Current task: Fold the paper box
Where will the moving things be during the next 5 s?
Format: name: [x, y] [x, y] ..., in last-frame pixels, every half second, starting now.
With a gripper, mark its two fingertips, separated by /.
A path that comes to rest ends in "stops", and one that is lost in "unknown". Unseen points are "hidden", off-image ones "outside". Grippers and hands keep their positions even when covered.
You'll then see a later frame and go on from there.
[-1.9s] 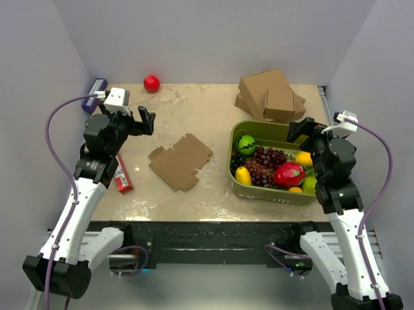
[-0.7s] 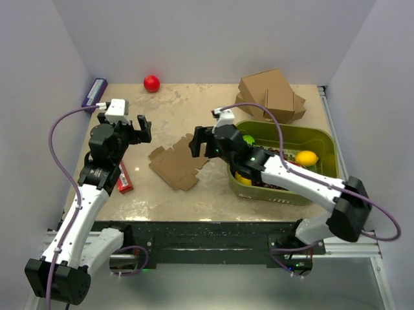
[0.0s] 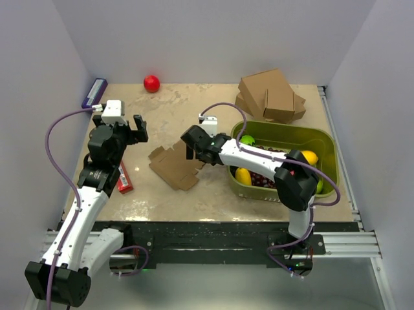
brown cardboard box blank: [180, 161] [180, 161] [180, 161] [180, 161] [180, 161] [180, 161] [180, 161] [195, 146] [205, 141] [202, 161] [204, 166]
green bin of toy fruit: [283, 163] [313, 169] stops
robot's left gripper: [119, 121]/[144, 121] [120, 121]/[145, 122] [125, 122]/[149, 123] [138, 122]/[160, 126] [139, 120]/[161, 125] [140, 120]/[162, 125] [140, 120]/[162, 126] [143, 120]/[165, 127] [155, 122]/[173, 132] [167, 124]/[179, 140] [176, 130]/[184, 147]
robot's right gripper: [195, 152]/[217, 153] [228, 154]/[251, 157] [208, 152]/[231, 150] [206, 149]/[223, 149] [206, 154]/[218, 157] [207, 153]/[213, 156] [208, 152]/[211, 154] [212, 144]/[213, 144] [224, 126]/[224, 126] [225, 143]/[225, 143] [226, 148]/[226, 148]

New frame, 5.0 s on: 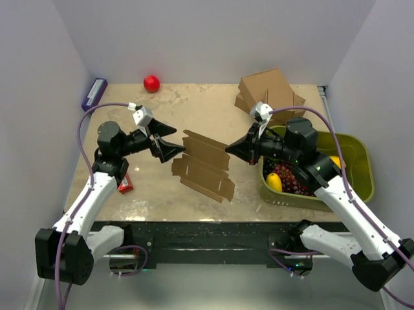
brown cardboard box blank: [204, 166] [205, 167] [206, 168] [207, 166] [206, 158] [206, 167] [206, 175] [206, 178] [206, 182] [202, 186] [199, 188]
robot's left gripper: [177, 131]/[185, 147] [185, 137]/[189, 149] [187, 142]/[188, 144] [189, 146]/[189, 146] [186, 142]/[186, 142] [190, 149]/[190, 149] [194, 156]/[194, 156] [197, 159]/[197, 159] [198, 160]/[198, 160] stops
robot's right gripper: [226, 148]/[226, 148] [226, 148]/[226, 148] [227, 149]/[227, 149] [227, 148]/[227, 148] [226, 142]/[241, 137] [223, 143]/[239, 146] [215, 144]/[227, 153] [219, 146]/[230, 144] [217, 147]/[227, 145] [210, 161]/[220, 159] [207, 168]/[216, 166]

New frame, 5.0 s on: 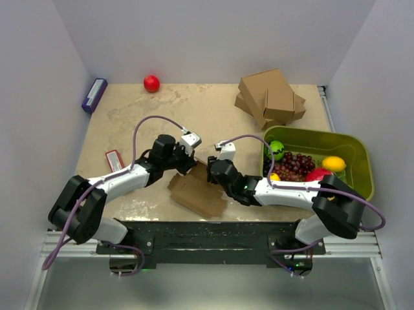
brown cardboard box blank: [199, 189] [202, 191] [205, 193] [206, 194] [211, 176] [209, 161] [207, 159] [206, 159] [203, 175] [203, 179] [196, 178]
robot's left gripper: [197, 163]/[197, 163] [202, 165]/[202, 165] [205, 168]/[205, 168] [205, 168]/[205, 168] [173, 134]/[188, 144] [169, 151]/[184, 154] [182, 155]/[187, 157] [186, 152]/[186, 152] [186, 161]/[186, 161] [187, 164]/[187, 164] [182, 154]/[189, 163]
robot's right gripper: [207, 168]/[216, 167] [209, 168]/[225, 164] [214, 166]/[234, 156] [211, 175]/[223, 166] [223, 164]/[223, 164] [226, 150]/[226, 150] [225, 150]/[226, 150] [216, 155]/[234, 151] [212, 148]/[230, 133] [206, 156]/[217, 143] [209, 157]/[209, 157]

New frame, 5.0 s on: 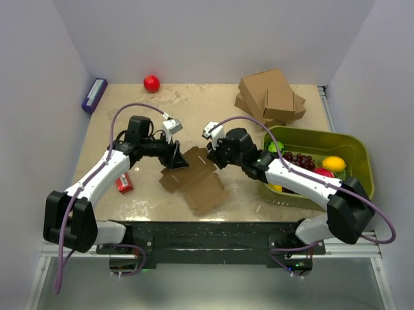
brown cardboard box blank: [195, 179] [204, 168] [203, 165] [202, 163] [207, 159] [209, 159] [210, 164] [211, 168] stops
robot's left gripper: [183, 156]/[189, 164] [164, 143]/[178, 154] [165, 147]/[179, 157] [169, 147]/[176, 152] [176, 152]/[176, 152] [178, 162]/[178, 162] [186, 162]/[186, 162] [187, 164]/[187, 164] stops
robot's right gripper: [208, 156]/[208, 156] [225, 149]/[226, 149] [227, 148]/[227, 148] [226, 150]/[226, 149] [227, 151]/[231, 148] [235, 147]/[250, 150] [215, 150]/[227, 158] [208, 141]/[217, 150] [211, 147]/[213, 149] [210, 150]/[213, 153] [197, 162]/[210, 164]

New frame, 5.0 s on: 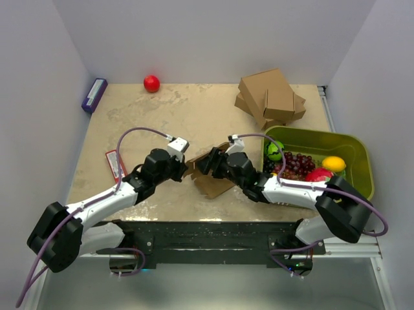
brown cardboard box blank: [212, 171] [210, 172] [209, 170] [207, 162] [204, 158] [203, 156] [204, 156] [203, 157] [206, 169] [207, 174] [207, 173]
robot's right gripper: [196, 163]/[209, 164] [190, 158]/[203, 159] [194, 163]/[204, 164] [197, 158]/[206, 158] [199, 154]/[206, 153] [196, 152]/[204, 151] [190, 153]/[206, 150] [192, 172]/[206, 163] [184, 176]/[195, 167] [184, 182]/[197, 174] [188, 181]/[196, 177]

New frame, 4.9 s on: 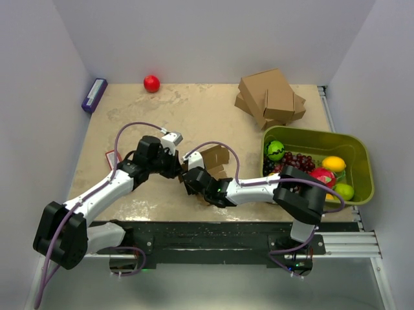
brown cardboard box blank: [208, 173] [207, 174] [207, 174] [207, 175] [207, 180] [207, 181] [208, 175] [209, 174] [210, 175] [213, 175] [218, 177]
robot's left gripper: [183, 171]/[183, 171] [183, 171]/[183, 171] [183, 171]/[183, 171] [184, 171]/[184, 171] [182, 173]/[182, 173] [184, 171]/[184, 171] [184, 167]/[184, 167] [186, 170]/[186, 170] [187, 171]/[187, 171] [185, 171]/[190, 175] [172, 171]/[187, 175]
robot's right gripper: [187, 181]/[196, 176] [191, 180]/[197, 177] [196, 178]/[202, 176] [199, 178]/[205, 176] [203, 168]/[219, 164] [204, 157]/[216, 165] [206, 153]/[214, 166] [211, 146]/[218, 159] [211, 148]/[215, 154] [213, 154]/[213, 154] [213, 156]/[213, 156]

